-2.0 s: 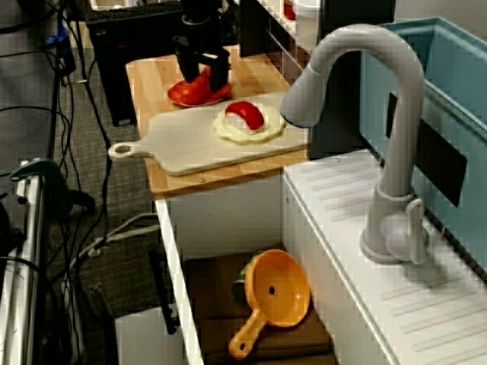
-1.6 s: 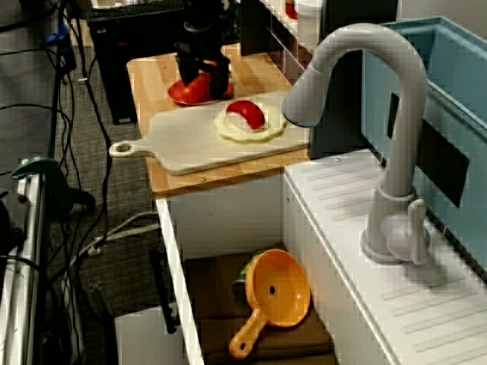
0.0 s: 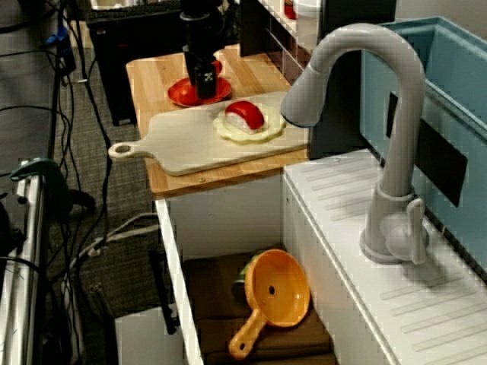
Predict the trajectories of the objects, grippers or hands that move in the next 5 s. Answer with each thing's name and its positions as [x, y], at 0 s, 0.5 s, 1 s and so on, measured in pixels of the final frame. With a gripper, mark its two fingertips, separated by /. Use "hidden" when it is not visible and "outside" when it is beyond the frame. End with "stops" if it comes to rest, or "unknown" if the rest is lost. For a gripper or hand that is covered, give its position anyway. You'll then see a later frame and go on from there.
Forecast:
black robot gripper: [195, 84]/[208, 97] [202, 66]/[202, 83] [198, 68]/[188, 84] [199, 70]/[181, 88] [224, 74]/[204, 94] [237, 77]/[215, 97] [243, 79]/[221, 99] [248, 84]/[228, 103] [250, 91]/[231, 111] [252, 108]/[237, 127] [250, 110]/[238, 128]

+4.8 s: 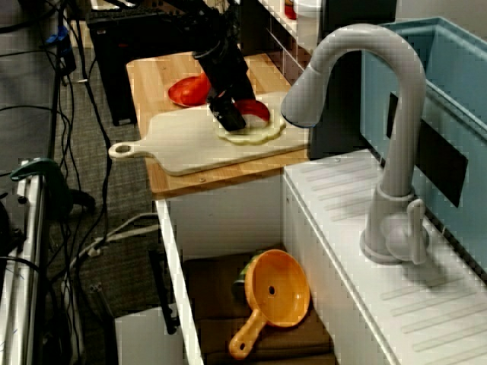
red and white toy sushi: [250, 115] [251, 112] [263, 92] [247, 86] [229, 85] [207, 89] [191, 91] [174, 99] [173, 113] [172, 120] [173, 122]
black robot gripper: [250, 111]/[237, 129] [248, 109]/[240, 125] [256, 88]/[251, 104] [240, 82]/[235, 98] [220, 80]/[217, 95] [198, 84]/[195, 99] [183, 87]/[180, 103] [167, 96]/[162, 112] [166, 110]/[161, 127] [167, 110]/[166, 127] [168, 102]/[173, 117]

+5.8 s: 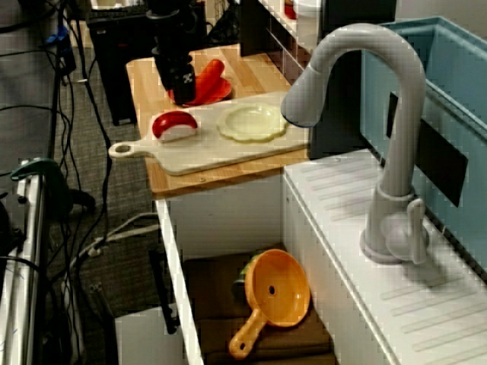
red toy sausage: [203, 83] [203, 83] [203, 83] [203, 83] [203, 83] [203, 83] [204, 83] [205, 79] [208, 71] [208, 69] [207, 76]
black robot gripper: [170, 87]/[185, 102] [184, 67]/[203, 78] [187, 67]/[211, 78] [183, 65]/[208, 76] [181, 66]/[207, 75] [183, 73]/[209, 82] [187, 81]/[214, 90] [191, 79]/[215, 89] [196, 74]/[213, 82] [196, 71]/[213, 79] [193, 77]/[210, 86]

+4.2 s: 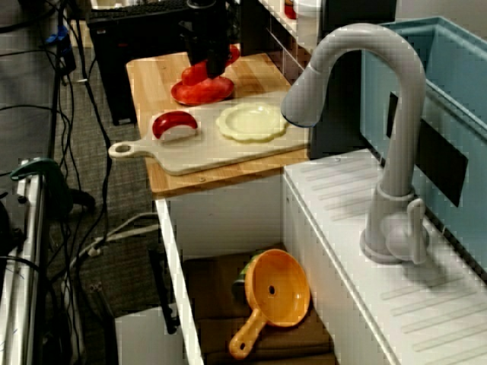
red toy sausage: [211, 65] [207, 71] [207, 79] [214, 82] [214, 79] [213, 87] [218, 96] [223, 105] [227, 107] [233, 111] [240, 117]
black robot gripper: [199, 68]/[215, 76] [194, 73]/[211, 82] [193, 81]/[210, 90] [200, 83]/[217, 93] [200, 81]/[217, 91] [199, 89]/[216, 100] [204, 99]/[221, 109] [210, 108]/[227, 119] [213, 111]/[231, 121] [220, 114]/[237, 125] [224, 116]/[246, 131]

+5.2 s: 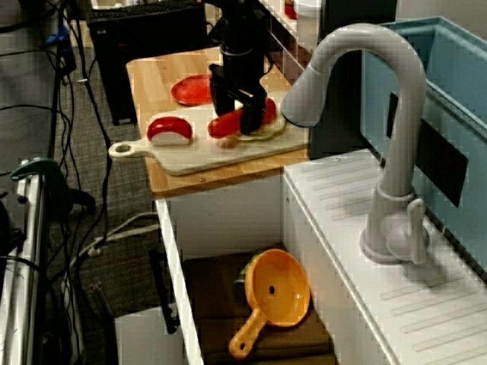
black robot gripper: [224, 115]/[250, 133] [221, 107]/[247, 122] [214, 93]/[240, 105] [207, 80]/[233, 89] [203, 73]/[228, 81] [199, 67]/[223, 75] [195, 64]/[217, 74] [193, 61]/[213, 72] [195, 54]/[212, 67] [190, 54]/[205, 67] [186, 67]/[199, 80]

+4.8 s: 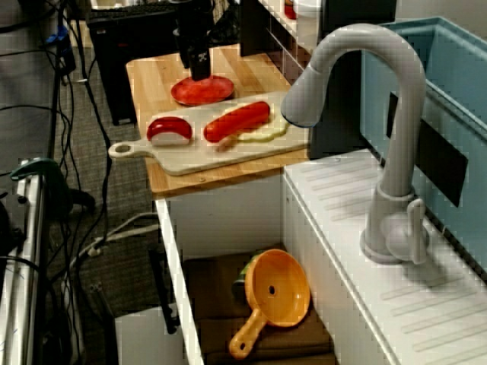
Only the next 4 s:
black robot gripper: [187, 66]/[201, 79] [184, 68]/[196, 82] [180, 69]/[191, 85] [175, 75]/[182, 92] [162, 92]/[164, 111] [162, 98]/[162, 118] [161, 103]/[160, 125] [165, 117]/[168, 137] [165, 122]/[170, 138]

